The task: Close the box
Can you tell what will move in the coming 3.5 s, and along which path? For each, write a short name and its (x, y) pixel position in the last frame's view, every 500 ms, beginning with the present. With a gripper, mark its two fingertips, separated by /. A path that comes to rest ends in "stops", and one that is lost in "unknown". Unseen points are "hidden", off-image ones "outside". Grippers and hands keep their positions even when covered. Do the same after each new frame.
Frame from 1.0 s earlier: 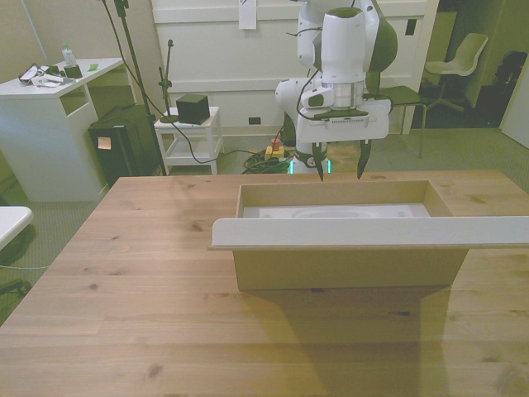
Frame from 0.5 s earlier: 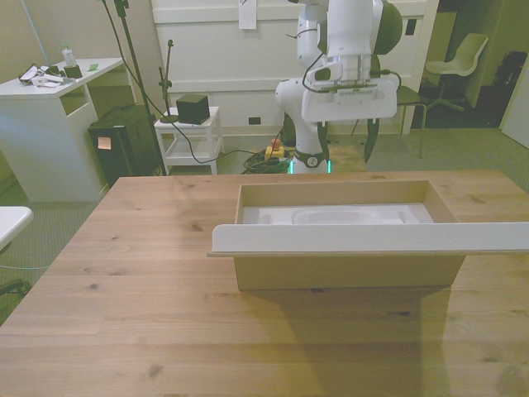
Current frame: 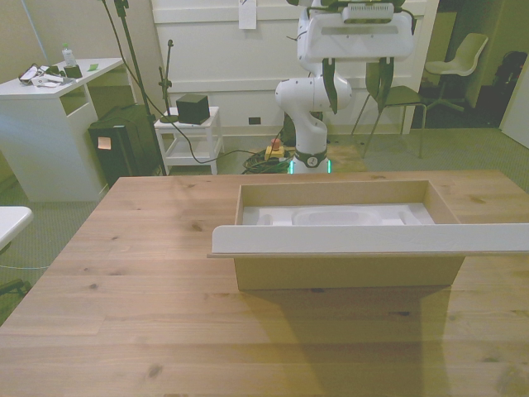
cardboard box lid: (372, 240) (372, 241) (372, 242) (372, 242) (372, 243) (372, 244) (372, 245) (369, 221)
robot gripper: (336, 113)/(379, 113) (331, 80)/(387, 83) (323, 67)/(395, 73) (306, 91)/(392, 98) (312, 151)/(409, 161) (300, 233)/(400, 247) (290, 281)/(385, 296) (310, 259)/(395, 262)

